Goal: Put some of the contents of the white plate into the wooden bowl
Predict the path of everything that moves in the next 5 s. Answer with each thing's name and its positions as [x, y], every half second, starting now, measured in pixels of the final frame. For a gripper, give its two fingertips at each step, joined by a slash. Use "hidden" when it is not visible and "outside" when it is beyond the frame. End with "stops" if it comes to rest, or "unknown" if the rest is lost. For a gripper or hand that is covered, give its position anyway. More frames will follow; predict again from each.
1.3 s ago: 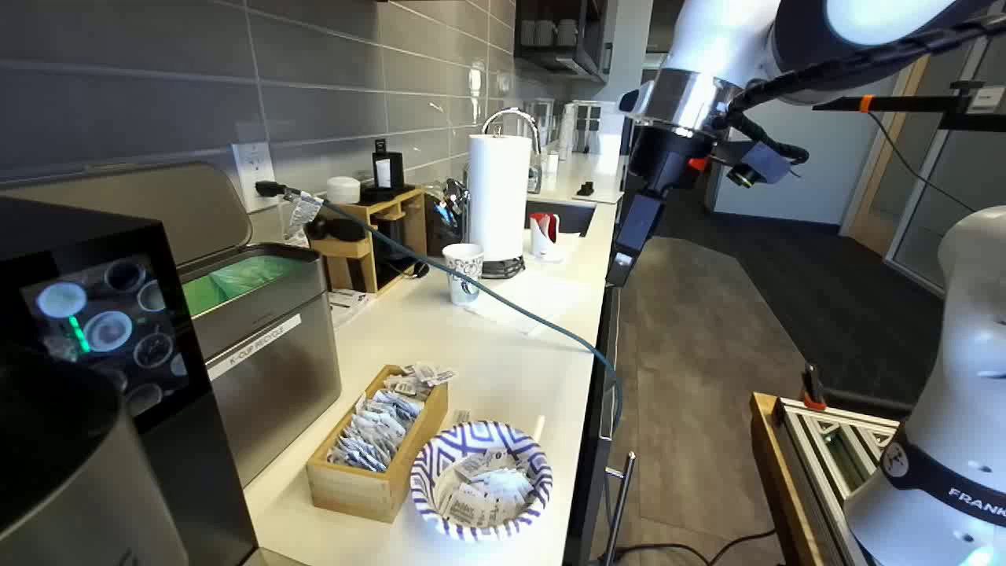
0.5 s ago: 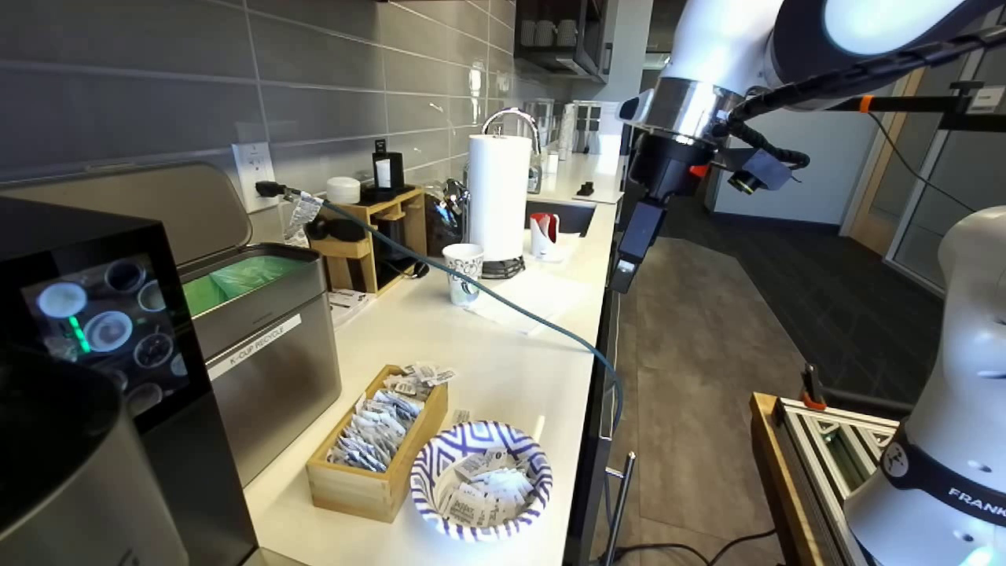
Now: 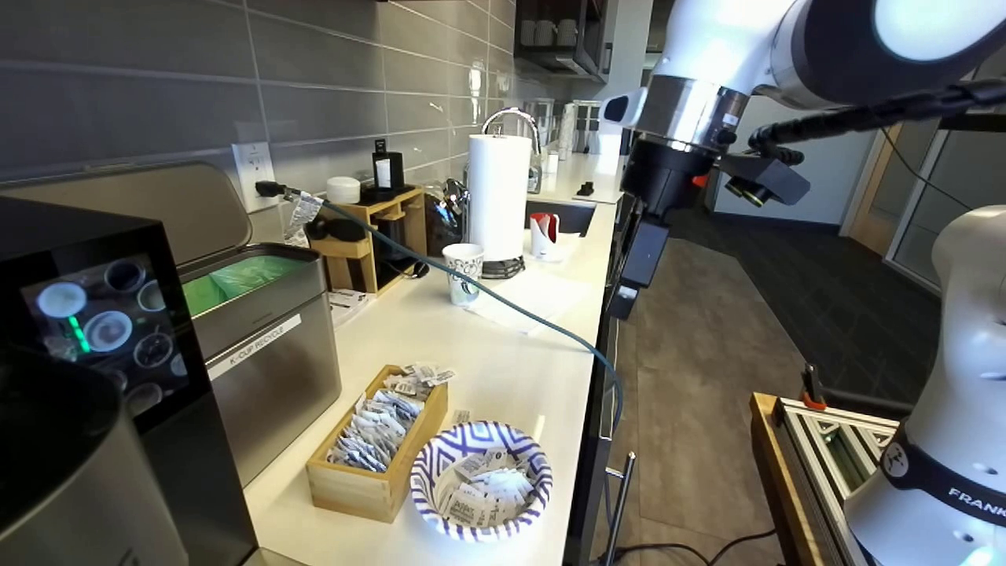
gripper: [616, 287]/[616, 317] [594, 331]/[584, 377] [576, 350]/[559, 398] [569, 380]/[554, 437] [550, 425]/[535, 491] [527, 431]/[510, 496] [513, 434]/[493, 490] [506, 448]/[485, 500] [503, 465]/[488, 501] [488, 479]/[485, 485] [491, 466]/[489, 470]

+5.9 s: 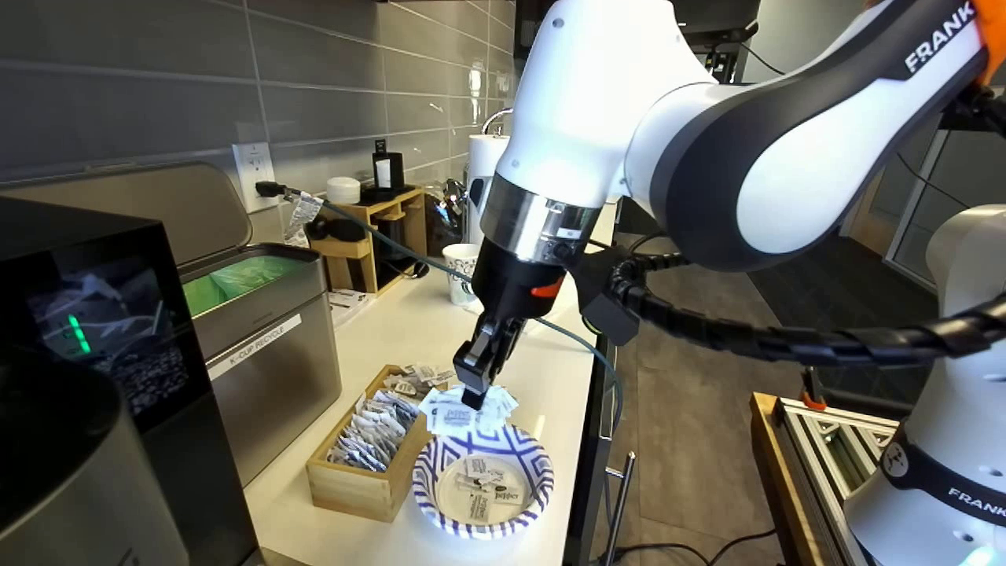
bunch of white seasoning packets: [467, 412] [443, 371] [425, 351] [414, 365] [403, 378] [397, 389] [394, 397] [390, 405] [382, 409] [371, 406] [371, 406]
gripper: [475, 399]/[472, 402] [448, 353]/[445, 356] [432, 339]/[429, 342] [419, 367]/[416, 370] [404, 366]/[401, 369] [403, 379]/[400, 382] [403, 385]/[400, 389] [405, 386]/[398, 395] [421, 368]/[386, 401] [429, 340]/[377, 378] [414, 351]/[365, 388]

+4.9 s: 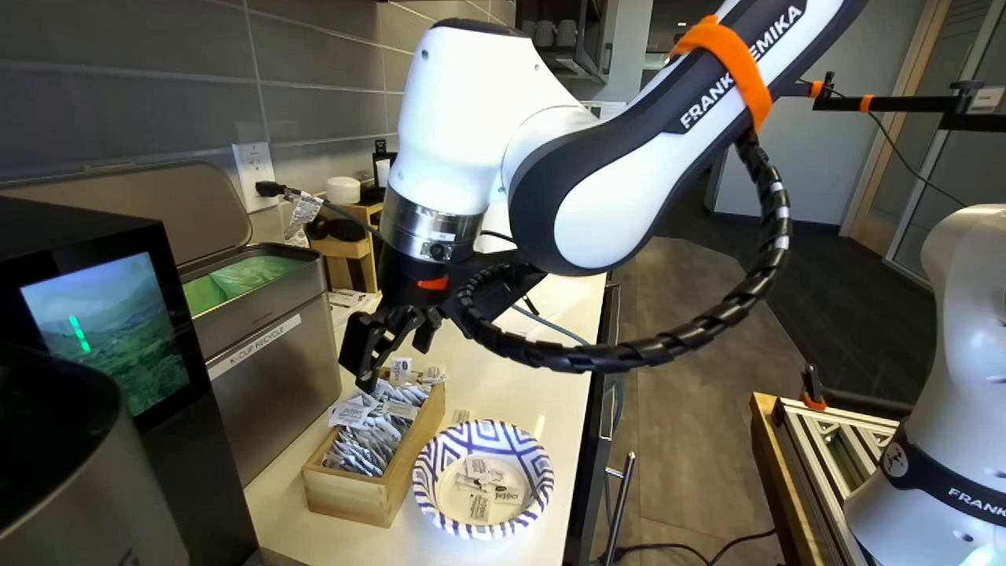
bunch of white seasoning packets: [371, 406] [371, 406] [371, 406] [371, 406] [371, 406] [364, 409] [354, 413] [350, 406] [362, 392] [375, 391] [378, 399]
gripper: [419, 348]/[368, 385] [396, 371]/[350, 408] [396, 378]/[348, 413] [393, 369]/[346, 401] [376, 362]/[333, 390] [383, 374]/[345, 404] [362, 405]/[345, 420] [351, 409]/[349, 410] [360, 377]/[359, 379] [386, 372]/[385, 373] [375, 393]/[373, 394]

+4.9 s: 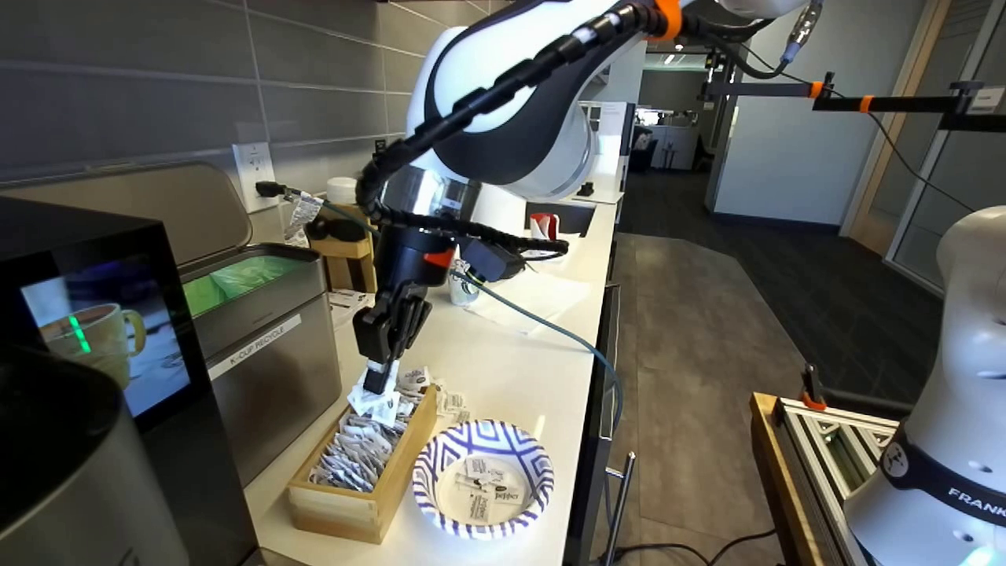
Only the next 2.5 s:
bunch of white seasoning packets: [376, 399] [384, 397] [389, 402] [391, 413] [394, 408] [396, 401]
gripper: [379, 387]/[377, 388] [385, 387]/[383, 389] [389, 398]/[387, 400] [394, 412]/[392, 414] [399, 395]/[381, 415] [402, 346]/[358, 378]

